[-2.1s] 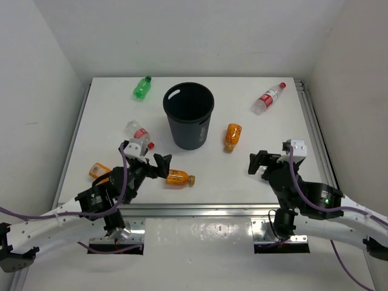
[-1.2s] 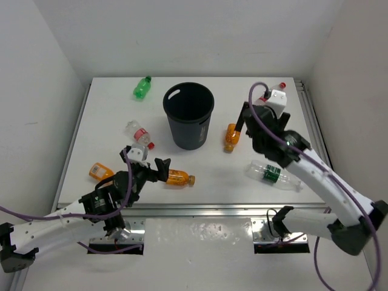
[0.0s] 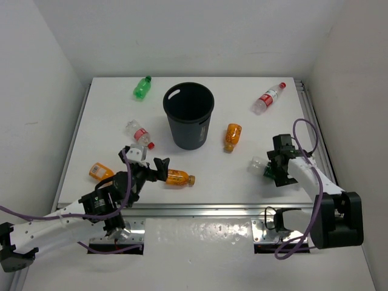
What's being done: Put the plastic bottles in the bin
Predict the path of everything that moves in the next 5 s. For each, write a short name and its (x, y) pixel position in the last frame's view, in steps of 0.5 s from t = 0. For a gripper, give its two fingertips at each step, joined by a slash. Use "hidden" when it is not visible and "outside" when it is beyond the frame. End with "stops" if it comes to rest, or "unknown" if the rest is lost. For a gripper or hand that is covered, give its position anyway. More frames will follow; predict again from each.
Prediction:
clear bottle with green label: (274, 173) (276, 170) (248, 79) (191, 72) (185, 96) (190, 115) hidden hidden hidden hidden (179, 115)
orange bottle: (232, 137) (232, 137) (232, 137) (232, 137) (232, 137) (232, 137) (232, 138) (234, 138) (231, 123) (209, 85) (195, 116)
right gripper: (269, 154)/(278, 185) (270, 159)/(276, 182) (235, 81)/(243, 98) (184, 80)/(201, 80) (194, 85)/(216, 81) (223, 83)/(253, 82) (232, 126)/(255, 129) (226, 132)/(245, 139) (224, 117)/(240, 123) (201, 75)/(219, 78) (184, 83)/(223, 75)

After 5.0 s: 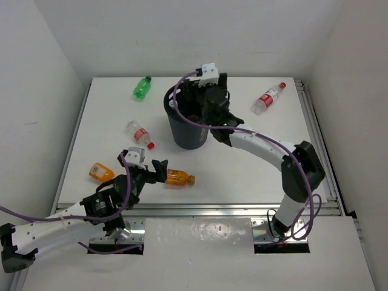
clear bottle with green label: (179, 115) (181, 113) (181, 113) (181, 114) (181, 114) (181, 114) (181, 114) (181, 114) (183, 123) stops
tall clear bottle with red label: (268, 99) (268, 99) (268, 99) (268, 96) (274, 97) (241, 72) (202, 57) (186, 77) (190, 111) hidden (197, 116)
left gripper: (167, 161)/(145, 154) (169, 161)/(146, 154) (170, 162)/(149, 154) (170, 162)/(149, 154) (170, 162)/(149, 154) (166, 160)/(144, 155) (163, 158)/(140, 155) (163, 159)/(140, 155) (163, 159)/(140, 155) (161, 158)/(137, 155) (156, 156)/(132, 156)
right gripper: (183, 84)/(224, 75) (253, 61)/(292, 67) (255, 93)/(274, 107) (252, 98)/(272, 115) (259, 103)/(275, 117) (232, 88)/(248, 92) (199, 80)/(215, 75) (184, 93)/(199, 87) (181, 95)/(212, 81) (186, 133)/(213, 117) (185, 186)/(192, 165)

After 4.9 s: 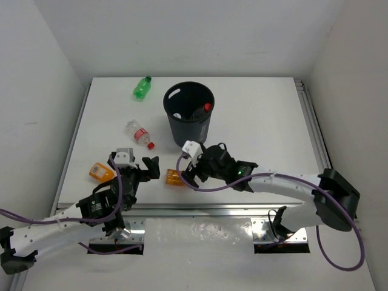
orange bottle: (179, 178) (179, 178) (179, 179) (179, 180) (177, 138) (185, 80) (187, 100) (187, 107) stops
left gripper: (158, 156)/(134, 156) (152, 155)/(129, 158) (153, 155)/(129, 158) (152, 155)/(129, 158) (152, 155)/(129, 158) (151, 155)/(128, 158) (148, 153)/(125, 159) (134, 145)/(113, 151) (118, 157)/(95, 144) (103, 182)/(102, 146) (103, 188)/(104, 151)
right gripper: (185, 184)/(194, 165) (185, 193)/(185, 167) (180, 190)/(183, 169) (179, 189)/(182, 171) (175, 149)/(184, 131) (186, 88)/(201, 71) (197, 94)/(222, 76) (217, 135)/(240, 118) (220, 168)/(238, 153) (220, 172)/(238, 159) (219, 171)/(237, 158)

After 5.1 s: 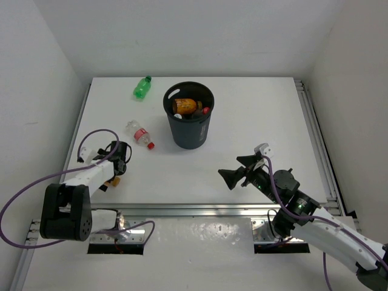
orange bottle with barcode label: (104, 174) (113, 157) (144, 118) (191, 81) (190, 91) (190, 109) stops
small clear bottle with red label: (139, 134) (139, 134) (139, 134) (139, 134) (139, 134) (139, 134) (139, 134) (139, 134) (141, 132) (149, 112) (170, 77)
left gripper: (102, 190)/(105, 152) (109, 167)/(119, 151) (140, 122)/(145, 115) (198, 86)/(182, 81) (195, 91)/(177, 87) (170, 80)/(144, 76) (126, 141)/(148, 117) (130, 141)/(150, 124) (135, 139)/(149, 128) (147, 114)/(152, 107) (179, 70)/(161, 70)

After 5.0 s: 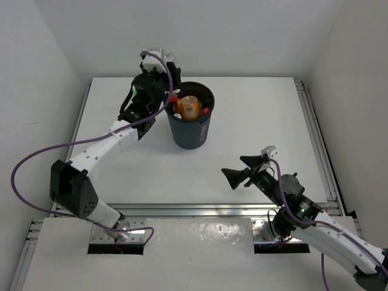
orange bottle with barcode label: (190, 109) (190, 109) (191, 112) (192, 116) stops
small clear bottle with red label: (170, 77) (177, 88) (185, 96) (190, 103) stops
green bottle: (142, 88) (142, 88) (142, 88) hidden (142, 88) (143, 88) (144, 87) (143, 81) (165, 62) (183, 82) (187, 93)
left gripper: (179, 70)/(161, 70) (183, 87)/(169, 81) (178, 82)/(156, 75) (159, 58)/(124, 60) (145, 64)/(123, 67) (144, 73)/(127, 75) (149, 93)/(136, 86) (149, 88)/(136, 81) (171, 75)/(151, 66) (184, 96)/(171, 83) (187, 106)/(174, 88)
right gripper: (221, 169)/(240, 157) (221, 170)/(239, 157) (220, 169)/(238, 157) (218, 171)/(236, 159) (215, 174)/(232, 162) stops

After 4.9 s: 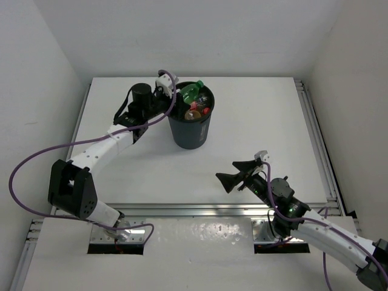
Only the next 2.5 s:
green bottle: (189, 94) (180, 91) (177, 91) stops
left gripper: (189, 108)/(176, 90) (180, 100)/(162, 83) (165, 97)/(141, 92) (168, 132)/(145, 125) (167, 141)/(144, 133) (166, 142)/(143, 134)
right gripper: (216, 174)/(233, 163) (216, 174)/(233, 163) (218, 172)/(236, 162) (222, 161)/(241, 153) (222, 159)/(242, 149) (223, 160)/(243, 149)

